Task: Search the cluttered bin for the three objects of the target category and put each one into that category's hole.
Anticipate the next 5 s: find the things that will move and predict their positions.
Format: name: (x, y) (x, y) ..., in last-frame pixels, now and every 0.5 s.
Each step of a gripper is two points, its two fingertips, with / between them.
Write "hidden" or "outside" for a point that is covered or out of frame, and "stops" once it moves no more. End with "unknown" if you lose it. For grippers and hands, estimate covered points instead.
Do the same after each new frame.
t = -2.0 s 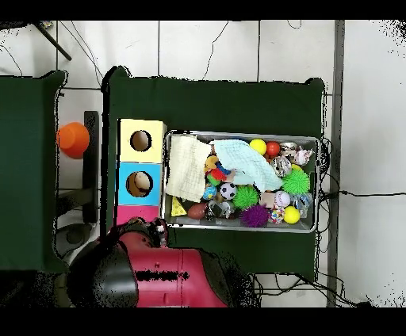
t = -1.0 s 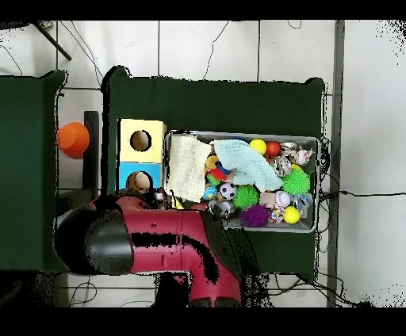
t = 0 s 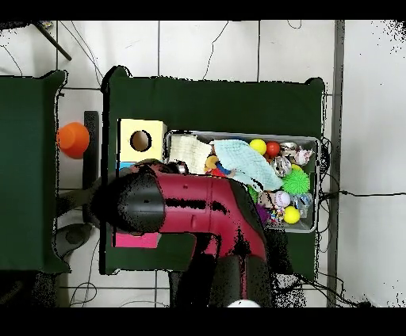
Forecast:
gripper: (162, 167)/(179, 165) (190, 159)/(206, 159) (217, 155)/(233, 156) (223, 152)/(239, 154) (222, 151)/(238, 153) (220, 150)/(236, 152) (219, 150)/(235, 152) (222, 139)/(238, 140) (220, 131)/(236, 132) (216, 137)/(231, 138) (215, 140)/(229, 142)

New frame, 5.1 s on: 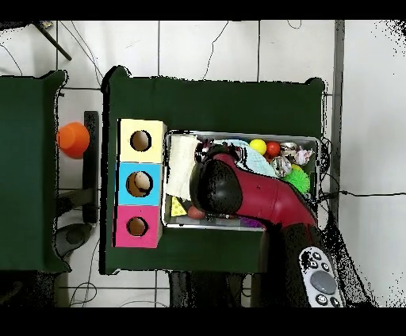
gripper: (215, 141)/(229, 142) (213, 146)/(227, 147) (217, 142)/(231, 142) (218, 143)/(232, 143) (214, 148)/(227, 148) (209, 148)/(222, 147) (207, 149)/(219, 149) (202, 155)/(214, 155) (200, 159)/(212, 159) (202, 158)/(214, 158) (205, 159)/(217, 159)

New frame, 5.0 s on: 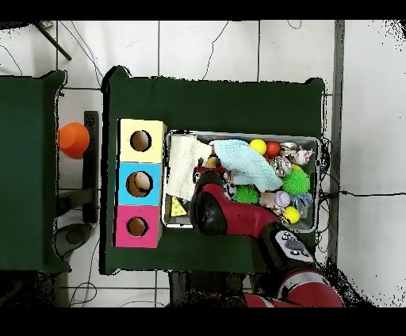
multicolored plush toy: (216, 171) (216, 171) (216, 171) (216, 171) (217, 171) (219, 172) (218, 172) (218, 172) (218, 178) (216, 188) (212, 197)
gripper: (205, 159)/(217, 159) (205, 162)/(217, 162) (203, 163)/(216, 163) (203, 165)/(216, 165) (209, 166)/(221, 166) (212, 168)/(224, 168) (215, 169)/(217, 169) (215, 169)/(215, 169) (215, 171)/(216, 171) (214, 190)/(214, 190) (208, 201)/(209, 201)

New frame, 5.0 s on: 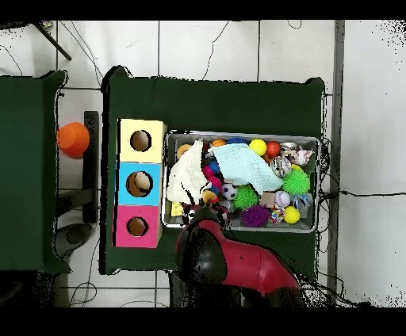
multicolored plush toy: (211, 198) (209, 199) (209, 201) (208, 208) (209, 206) (214, 198) (202, 195) (196, 187) (190, 181) (187, 182) (187, 185)
cream cloth: (188, 176) (187, 176) (188, 178) (189, 186) (190, 189) (191, 188) (185, 187) (182, 184) (178, 178) stops
gripper: (208, 201)/(209, 201) (206, 199)/(206, 199) (208, 198)/(208, 198) (205, 210)/(205, 210) (204, 210)/(204, 210) (214, 198)/(214, 198) (201, 196)/(201, 196) (194, 187)/(194, 187) (189, 179)/(189, 179) (183, 181)/(183, 181) (184, 184)/(184, 184)

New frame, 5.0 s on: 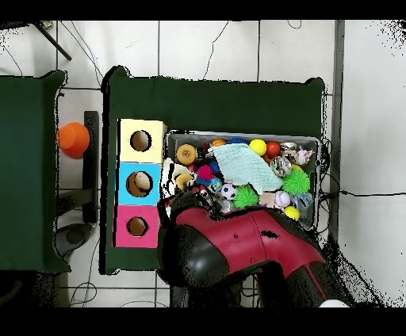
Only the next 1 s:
multicolored plush toy: (187, 184) (190, 186) (197, 180)
gripper: (184, 185)/(184, 184) (186, 187)/(186, 187) (195, 179)/(196, 179)

